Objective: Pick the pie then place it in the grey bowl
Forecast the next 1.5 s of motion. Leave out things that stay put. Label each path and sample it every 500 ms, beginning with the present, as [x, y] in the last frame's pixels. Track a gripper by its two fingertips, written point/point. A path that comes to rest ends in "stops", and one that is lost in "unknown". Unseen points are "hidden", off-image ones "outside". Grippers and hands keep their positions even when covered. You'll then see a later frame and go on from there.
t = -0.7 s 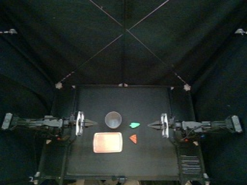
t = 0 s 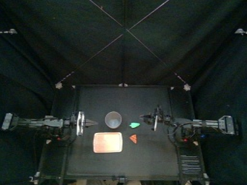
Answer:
right gripper: [139, 117]/[139, 117] [144, 135]/[143, 133] [145, 144]/[143, 141] [143, 141]/[140, 138]

